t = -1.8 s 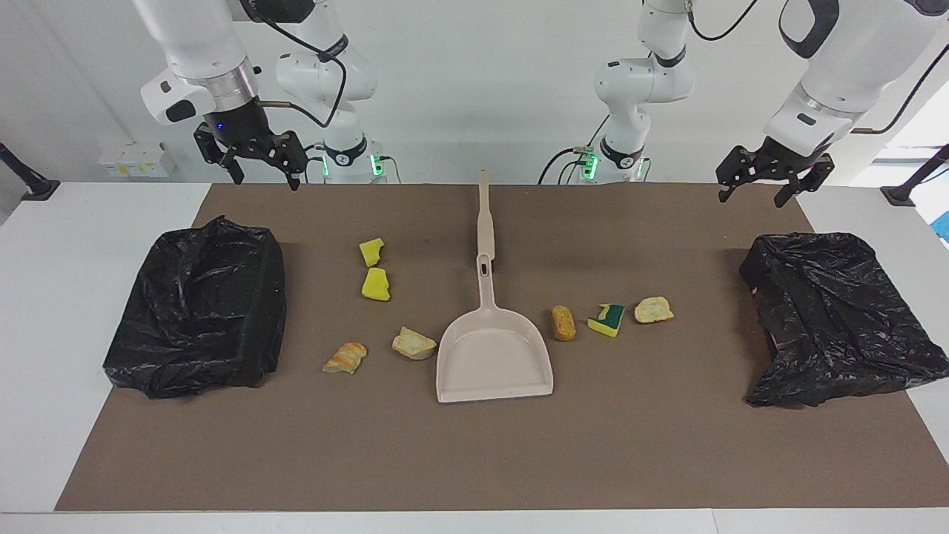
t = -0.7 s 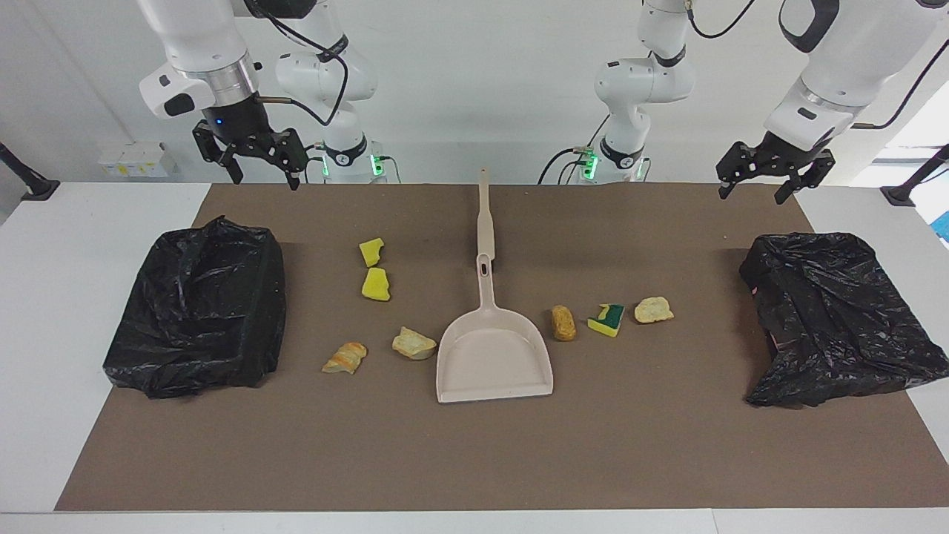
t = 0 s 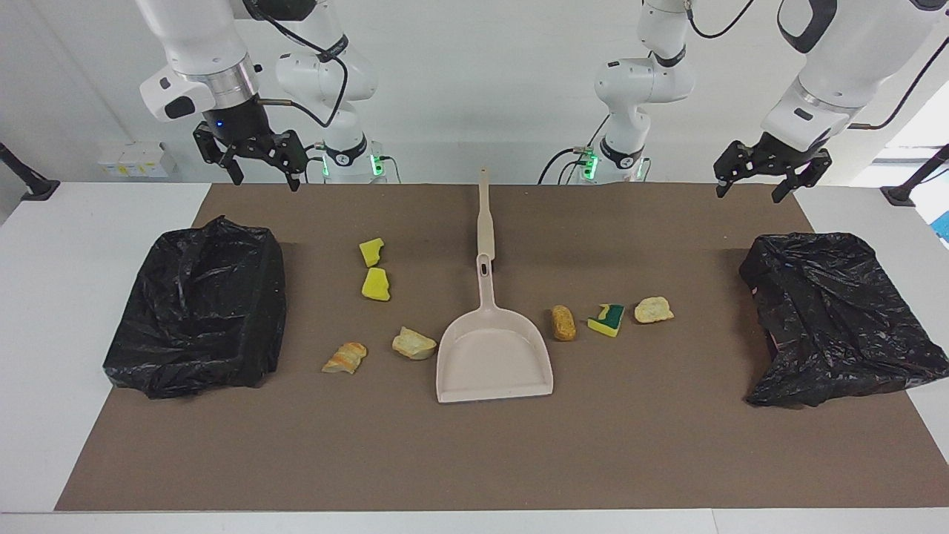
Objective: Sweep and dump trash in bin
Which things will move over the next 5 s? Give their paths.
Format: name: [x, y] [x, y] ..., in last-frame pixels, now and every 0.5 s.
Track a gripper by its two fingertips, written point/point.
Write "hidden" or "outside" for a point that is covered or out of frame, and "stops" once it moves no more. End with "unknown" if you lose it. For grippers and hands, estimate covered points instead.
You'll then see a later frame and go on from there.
robot's right gripper: [242, 181]/[294, 187] [242, 181]/[295, 187] [242, 181]/[295, 187] [243, 182]/[295, 188] [243, 182]/[295, 188] [253, 184]/[306, 189] [352, 232]/[401, 236] [426, 267]/[471, 270] [457, 284]/[499, 284] [463, 292]/[497, 292] [468, 292]/[491, 292]

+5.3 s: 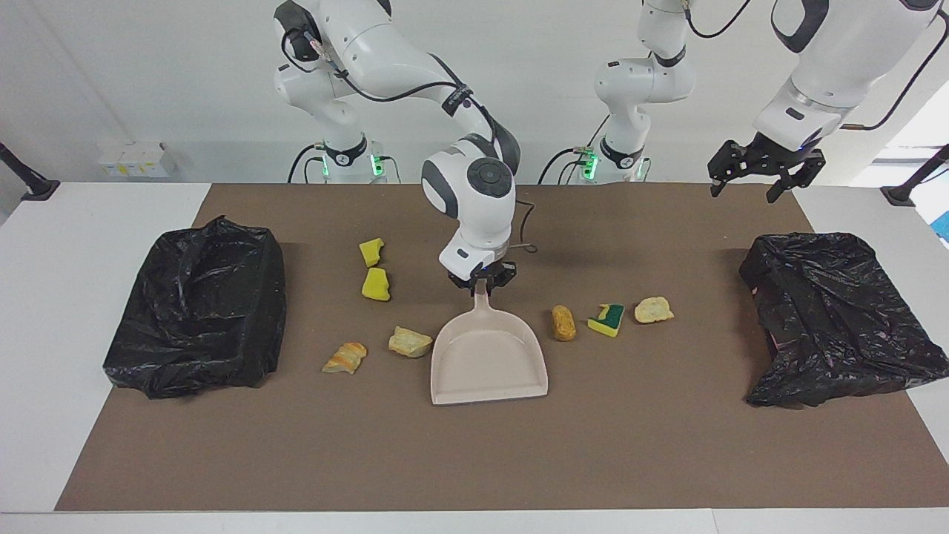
beige dustpan: [488, 349] [503, 363] [498, 366] [478, 362] [470, 350] [469, 342] [470, 338] [473, 336] [475, 335] stops
beige hand brush: hidden hidden [485, 224] [485, 224] [485, 224] [485, 224] [485, 224] [491, 226] [506, 232] [567, 250] [642, 270]
robot's left gripper: [717, 193]/[769, 198] [699, 197]/[750, 204] [634, 222]/[680, 229] [555, 224]/[595, 229] [484, 202]/[520, 206] [466, 193]/[500, 196] [464, 200]/[491, 202] [469, 198]/[492, 199] [496, 205]/[506, 204] [547, 215]/[558, 213] [613, 237]/[623, 234]
robot's right gripper: [473, 294]/[487, 293] [468, 309]/[481, 305] [446, 324]/[457, 315] [418, 338]/[424, 327] [410, 343]/[412, 331] [410, 344]/[409, 332] [411, 344]/[410, 331] [415, 343]/[414, 330] [417, 342]/[416, 330] [419, 340]/[418, 327] [422, 333]/[422, 321]

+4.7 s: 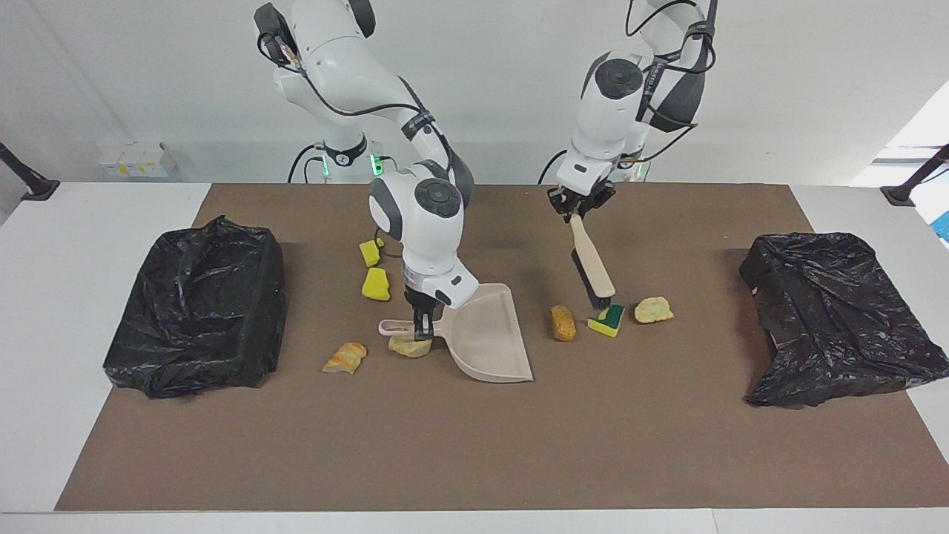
beige dustpan: [477, 332] [482, 331] [488, 327] [493, 323] [495, 320] [495, 320] [495, 320] [491, 322] [450, 323] [369, 290] [288, 264]
beige hand brush: [587, 257] [667, 276] [675, 286] [628, 289] [569, 284] [535, 275] [586, 291] [625, 294] [619, 281] [560, 253] [514, 230]
brown bread roll: [564, 322] [564, 322] [564, 322] [547, 326] [524, 334] [502, 347] [501, 345] [497, 345] [453, 346] [368, 314] [283, 288]
green and yellow sponge piece: [607, 319] [607, 319] [607, 319] [575, 317] [533, 315] [498, 319] [507, 323] [523, 314] [486, 315] [404, 281] [321, 254]
flat pale bread slice: [652, 310] [652, 310] [652, 310] [606, 306] [545, 303] [484, 307] [479, 315] [476, 317] [434, 314] [352, 281] [270, 253]
robot's left gripper: [565, 220]/[576, 219] [637, 243]/[648, 240] [659, 254]/[669, 252] [619, 259]/[630, 258] [556, 252]/[566, 253] [515, 242]/[526, 244] [574, 255]/[584, 255] [605, 261]/[616, 260] [604, 248]/[614, 247] [541, 220]/[552, 220] [499, 201]/[508, 200]
robot's right gripper: [419, 339]/[418, 327] [424, 331]/[425, 319] [432, 326]/[433, 314] [438, 322]/[439, 310] [439, 322]/[440, 310] [439, 322]/[439, 310] [439, 322]/[439, 310] [438, 322]/[439, 310] [387, 314]/[391, 302] [300, 275]/[305, 262] [209, 249]/[218, 237]

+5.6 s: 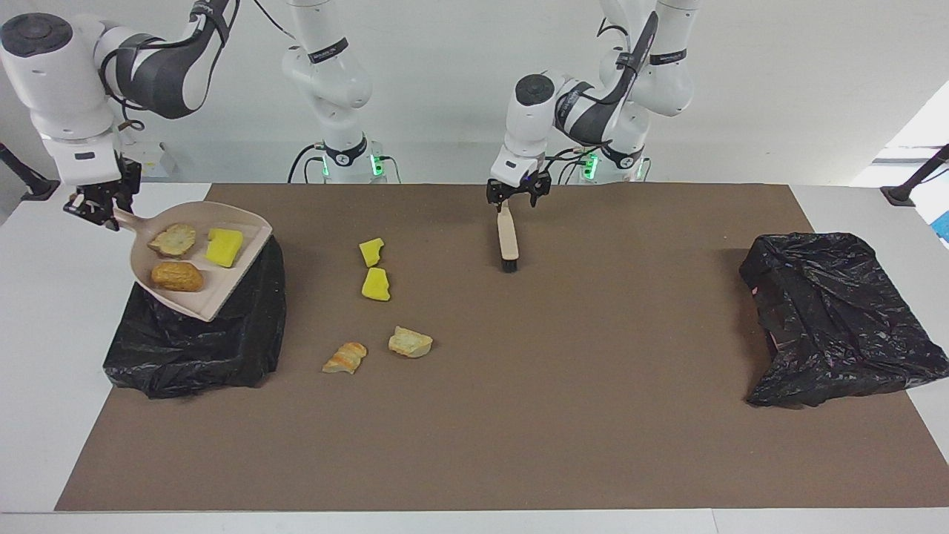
beige dustpan: [191, 255] [166, 254] [163, 250] [159, 239] [192, 246] [296, 308] [410, 364] [478, 378] [508, 371] stops
brown bread roll: [176, 276] [160, 277] [226, 293] [197, 337] stops
green and yellow sponge piece: [224, 246] [201, 246] [233, 254] [239, 254] hidden [239, 254] stops
flat pale bread slice: [172, 239] [156, 240] [232, 263] [245, 282] hidden [245, 285] stops
robot's left gripper: [498, 210]/[527, 205] [546, 231]/[583, 224] [609, 238]/[649, 233] [663, 246]/[706, 241] [724, 214]/[770, 212] [736, 194]/[786, 192] stops
robot's right gripper: [116, 228]/[128, 216] [80, 223]/[91, 212] [84, 222]/[91, 209] [82, 208]/[88, 194] [106, 207]/[114, 194] [217, 268]/[227, 257] [354, 313]/[367, 305] [453, 314]/[468, 312] [494, 309]/[509, 309] [505, 310]/[520, 310] [502, 308]/[516, 309]

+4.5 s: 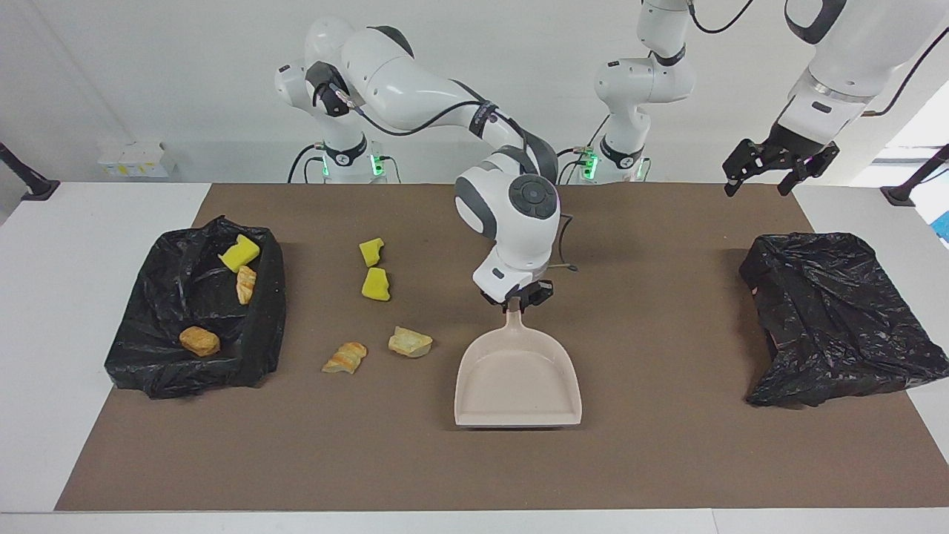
beige hand brush: hidden hidden hidden [506, 224] [506, 224] [506, 224] [506, 224] [506, 224] [502, 224] [479, 224] [429, 223]
robot's left gripper: [732, 192]/[782, 191] [732, 192]/[781, 191] [730, 192]/[780, 191] [726, 193]/[776, 192] [680, 225]/[728, 226] [579, 283]/[623, 283] [524, 280]/[566, 279] [526, 281]/[568, 277] [507, 289]/[548, 284] [484, 299]/[523, 294] [494, 303]/[516, 300]
robot's right gripper: [505, 310]/[519, 311] [502, 308]/[516, 309] [502, 305]/[522, 306] [494, 285]/[537, 286] [461, 219]/[506, 222] [473, 196]/[512, 198] [483, 192]/[518, 193] [483, 190]/[516, 190] [492, 194]/[508, 195] [483, 195]/[494, 196] [438, 190]/[448, 192]

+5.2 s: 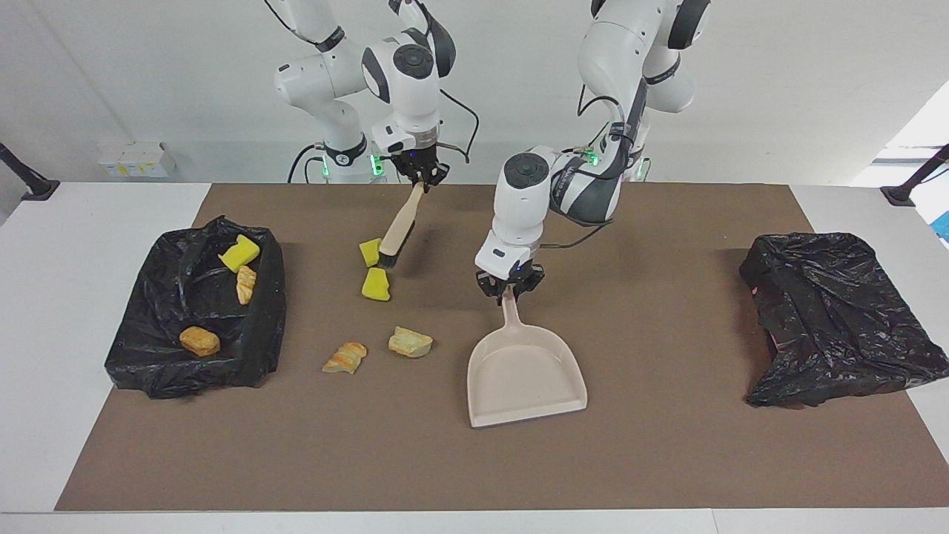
beige dustpan: [523, 366] [535, 365] [533, 355] [532, 338] [519, 323] [506, 307] stops
beige hand brush: [402, 223] [358, 227] [357, 227] [366, 237] [400, 250] [434, 264] [454, 261] [419, 287] [357, 316] [313, 327] [345, 333]
small yellow sponge piece: [371, 251] [371, 251] [373, 252] [380, 255] [415, 271] [450, 288] [476, 285] [478, 291] stops
larger yellow sponge piece: [375, 285] [375, 285] [375, 285] [375, 285] [410, 302] [444, 320] [474, 322] stops
pale bread chunk: [409, 343] [409, 343] [409, 343] [409, 343] [417, 349] [425, 356] stops
striped croissant piece: [346, 357] [346, 357] [346, 357] [346, 357] [346, 357] [346, 357] [346, 357] [346, 357] [346, 357] [346, 357] [366, 350]
robot's left gripper: [499, 303]/[513, 302] [513, 300]/[527, 299] [556, 294]/[570, 298] [579, 290]/[589, 300] [573, 278]/[579, 289] [561, 279]/[566, 290] stops
robot's right gripper: [416, 187]/[425, 191] [382, 191]/[391, 196] [375, 187]/[384, 193] [385, 203]/[394, 208] [405, 238]/[414, 242] [441, 233]/[451, 235] [463, 221]/[473, 222] [419, 253]/[431, 254] [343, 268]/[356, 270] [305, 282]/[317, 283] [331, 293]/[343, 293]

